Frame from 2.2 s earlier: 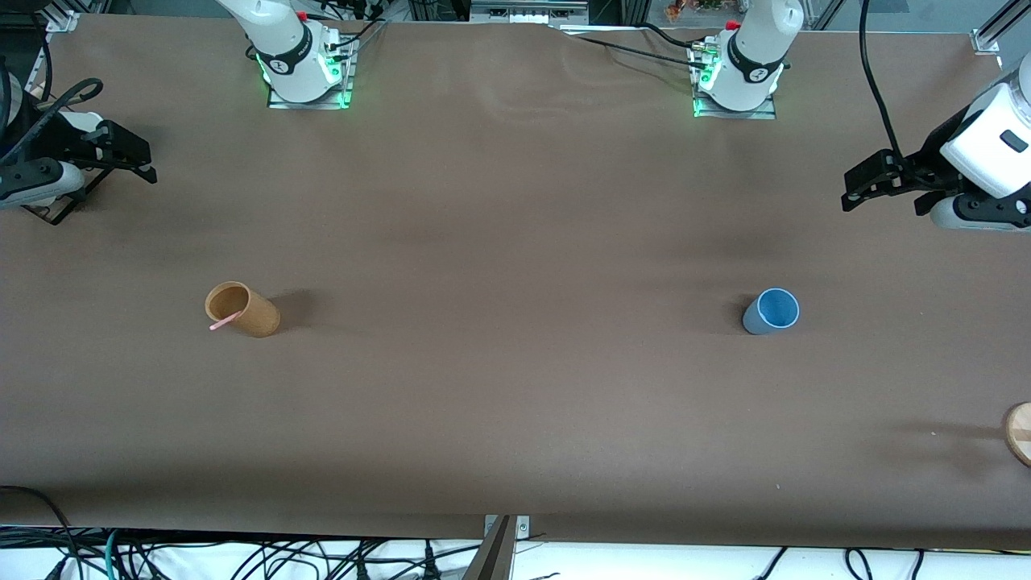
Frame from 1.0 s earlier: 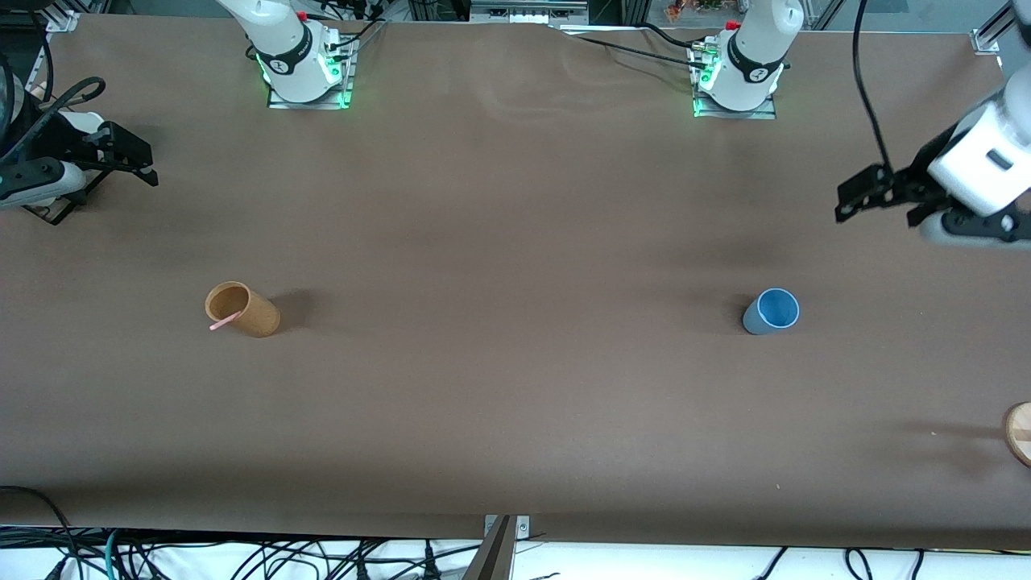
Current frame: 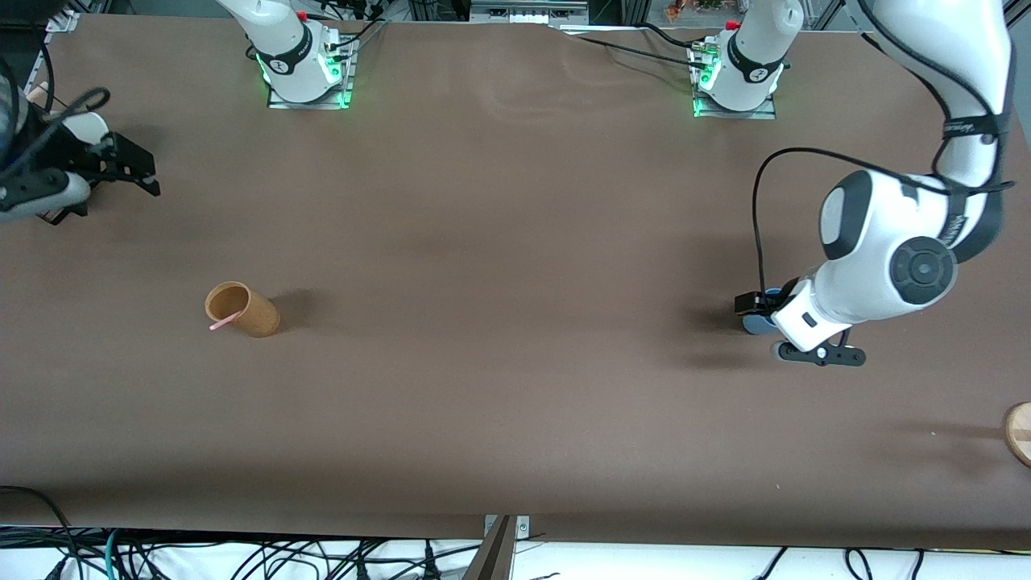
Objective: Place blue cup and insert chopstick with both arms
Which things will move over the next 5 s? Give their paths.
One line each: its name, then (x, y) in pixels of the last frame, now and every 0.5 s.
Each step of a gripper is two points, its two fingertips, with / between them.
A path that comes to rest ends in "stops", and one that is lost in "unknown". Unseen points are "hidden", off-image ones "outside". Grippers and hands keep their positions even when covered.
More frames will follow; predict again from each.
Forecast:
blue cup: (772, 311) (772, 311) (772, 311) (771, 311) (760, 312) (677, 308) hidden hidden hidden (535, 295) (535, 295)
pink chopstick: (234, 317) (234, 317) (234, 317) (234, 317) hidden hidden hidden hidden (213, 303) (251, 294) (341, 291)
robot's left gripper: (741, 310)/(790, 315) (730, 308)/(776, 312) (723, 305)/(767, 309) (731, 306)/(751, 308) (750, 308)/(753, 309) (668, 307)/(671, 307) (543, 293)/(546, 292) (522, 300)/(524, 299) (515, 307)/(529, 299) (508, 313)/(546, 287) (643, 293)/(697, 278)
robot's right gripper: (87, 210)/(154, 192) (131, 281)/(190, 265) (172, 321)/(225, 305) (197, 331)/(240, 318) (210, 330)/(243, 320) (219, 328)/(239, 321) (227, 325)/(231, 323) (216, 331)/(220, 329) (172, 316)/(177, 314) (239, 309)/(244, 307) (327, 300)/(333, 299)

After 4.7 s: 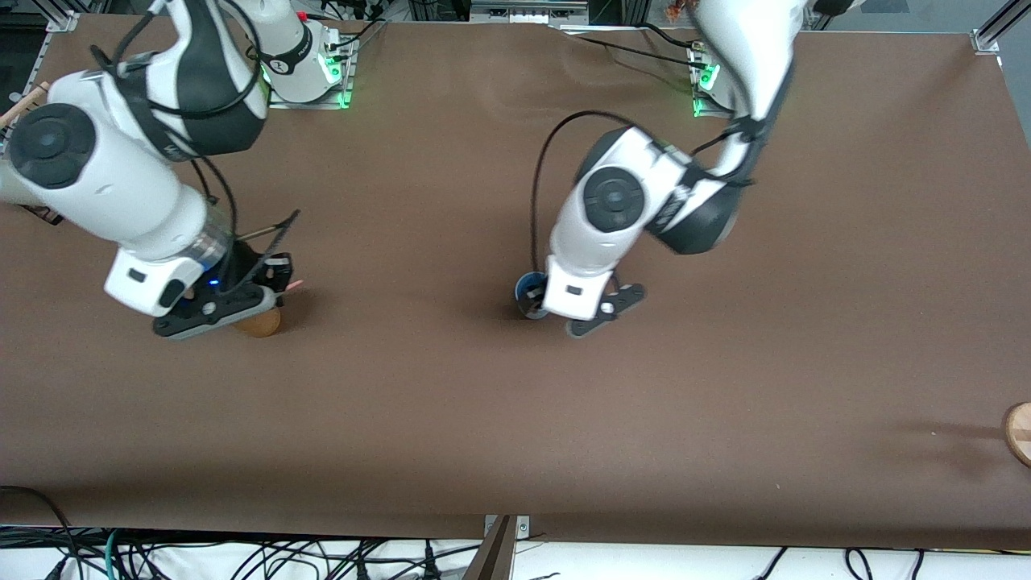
pink chopstick: (282, 292) (380, 290) (482, 284) (531, 279) (529, 292) (530, 294) (528, 308) stops
robot's left gripper: (534, 305)/(577, 281) (724, 290)/(783, 282) (850, 266)/(917, 258) (854, 230)/(926, 233) stops
robot's right gripper: (271, 304)/(277, 302) (366, 303)/(371, 302) (483, 289)/(488, 289) (531, 282)/(536, 282) (522, 298)/(526, 297) (530, 294)/(535, 293) (508, 302)/(538, 300) (435, 296)/(490, 296) (297, 290)/(359, 281) (172, 211)/(235, 198) (131, 177)/(198, 166)

